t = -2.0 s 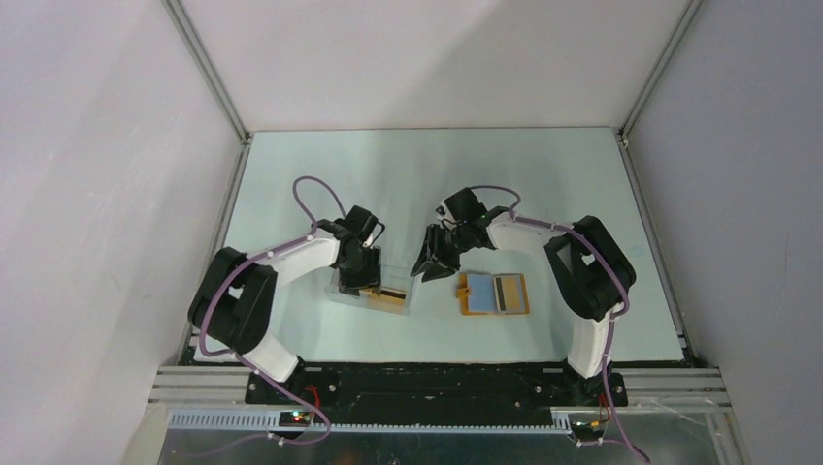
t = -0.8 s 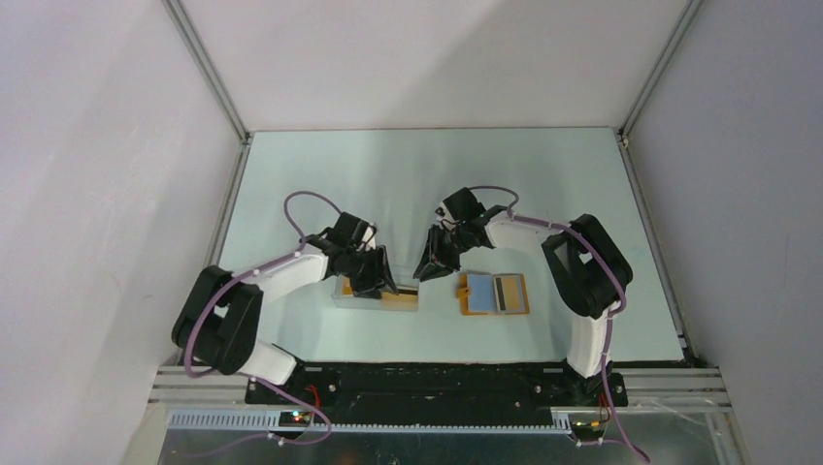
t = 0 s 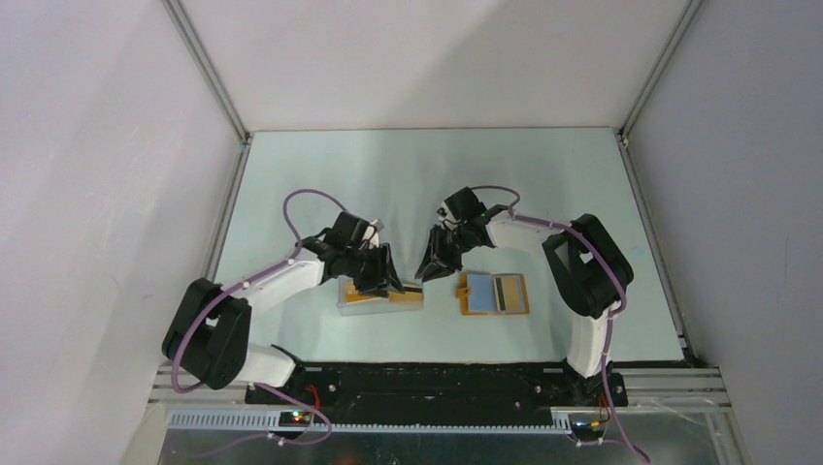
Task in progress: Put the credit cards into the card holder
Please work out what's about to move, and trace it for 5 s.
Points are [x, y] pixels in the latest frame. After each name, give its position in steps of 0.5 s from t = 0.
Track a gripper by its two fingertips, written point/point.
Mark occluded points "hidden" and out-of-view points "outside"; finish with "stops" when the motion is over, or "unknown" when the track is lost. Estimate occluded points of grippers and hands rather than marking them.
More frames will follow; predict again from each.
orange credit card with black stripe: [405, 294] [405, 293] [404, 292] [393, 282] [401, 288] [412, 333] [408, 343] [412, 339] [417, 333] [470, 294] [509, 268]
robot's left gripper: [391, 294]/[404, 291] [398, 289]/[410, 286] [407, 288]/[412, 286] [394, 280]/[394, 280] [399, 288]/[399, 288] [409, 328]/[409, 328] [407, 332]/[407, 332] [409, 325]/[409, 325] [406, 307]/[416, 318] [415, 280]/[436, 279] [460, 285]/[472, 285]
robot's right gripper: [417, 277]/[421, 279] [417, 277]/[421, 279] [415, 279]/[418, 281] [410, 270]/[424, 276] [430, 250]/[440, 250] [422, 324]/[422, 321] [420, 338]/[420, 335] [411, 335]/[411, 331] [411, 327]/[411, 327] [488, 261]/[488, 261] [509, 265]/[509, 265]

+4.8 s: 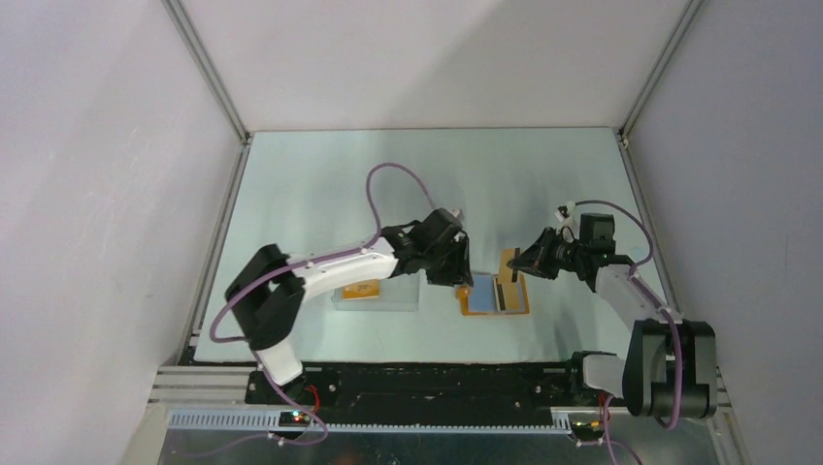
orange credit card with black stripe: [509, 266] [508, 272] [506, 277] [500, 281] [498, 281] [497, 280] [500, 281] [494, 283] [489, 285] [493, 290] [493, 293]
robot's left gripper: [455, 282]/[471, 282] [461, 291]/[464, 291] [460, 291]/[460, 291] stops
robot's right gripper: [509, 263]/[509, 263] [510, 269]/[510, 269] [505, 277]/[505, 277] [499, 278]/[499, 278] [498, 278]/[498, 278] [495, 277]/[495, 277] [500, 277]/[500, 277] [495, 280]/[495, 280] [489, 284]/[489, 284] [493, 288]/[493, 288] [490, 291]/[490, 291]

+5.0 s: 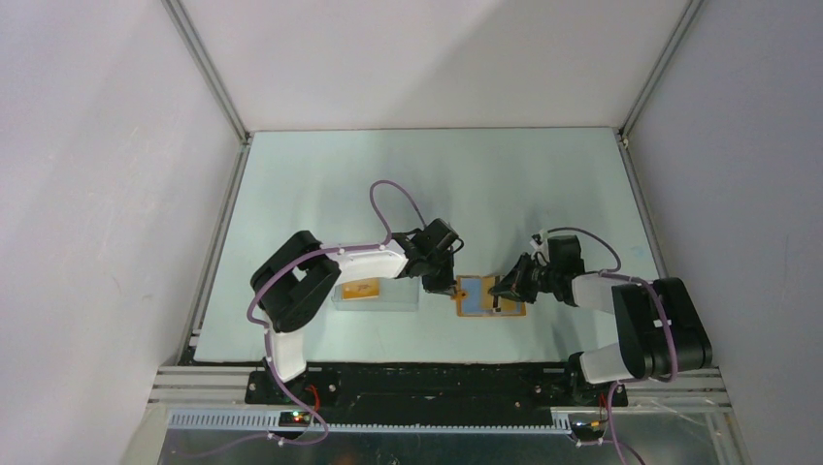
orange credit card with black stripe: [492, 293] [492, 295] [487, 294] [484, 294] [484, 295] [484, 295] [484, 295] [482, 295] [472, 295] stops
robot's right gripper: [490, 291]/[490, 291] [491, 296]/[491, 296] [486, 293]/[486, 293] [479, 290]/[484, 294] [473, 287]/[486, 295] [464, 289]/[488, 295] [470, 289]/[498, 293] [471, 291]/[495, 293] [459, 295]/[481, 296] [472, 291]/[499, 293] [496, 281]/[520, 289]

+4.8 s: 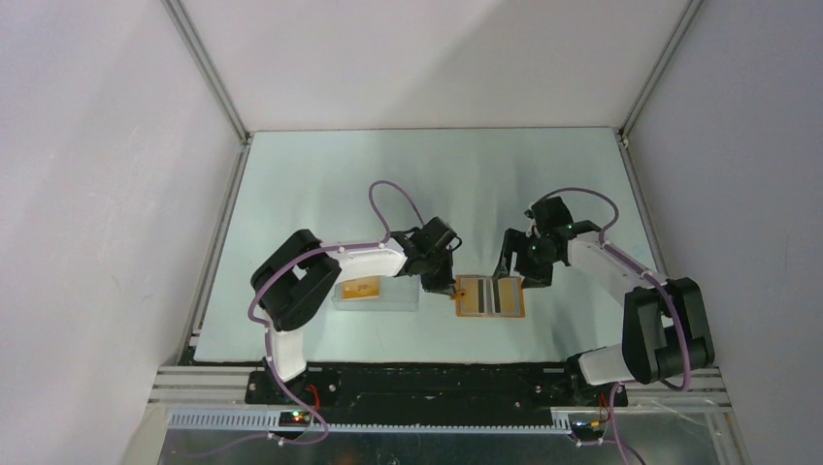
robot's left gripper: [454, 292]/[454, 292] [454, 292]/[454, 292] [454, 292]/[454, 292] [454, 292]/[454, 292] [442, 289]/[456, 288] [441, 282]/[455, 281] [431, 258]/[447, 255] [357, 264]/[371, 257] [326, 288]/[337, 282] [332, 296]/[335, 294] [345, 295]/[345, 295]
robot's right gripper: [495, 278]/[520, 285] [494, 287]/[516, 296] [496, 285]/[503, 288] [485, 279]/[496, 285] [476, 281]/[488, 288] [472, 282]/[487, 289] [469, 268]/[488, 271] [435, 265]/[452, 267] [386, 272]/[400, 273] [378, 284]/[391, 284] [380, 286]/[393, 285]

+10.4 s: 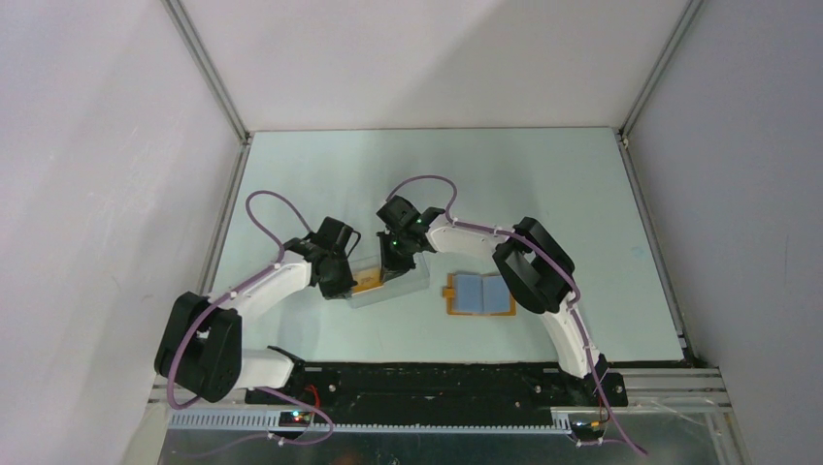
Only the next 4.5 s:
orange credit card: [365, 280] [365, 278] [364, 276] [361, 273] [358, 271] [358, 273] [360, 275] [376, 269] [391, 272] [394, 270]
robot's left gripper: [350, 296]/[350, 296] [349, 296]/[349, 296] [349, 296]/[349, 296] [349, 296]/[349, 296] [349, 296]/[349, 296] [349, 296]/[349, 296] [349, 296]/[349, 296] [339, 283]/[358, 277] [368, 269]/[378, 264] [378, 265]/[386, 259]
robot's right gripper: [382, 280]/[382, 280] [380, 275]/[380, 275] [374, 273]/[377, 273] [373, 274]/[376, 274] [361, 268]/[362, 268] [356, 271]/[361, 271] [363, 278]/[363, 278] [383, 264]/[383, 264] [399, 272]/[399, 272] [402, 271]/[402, 271]

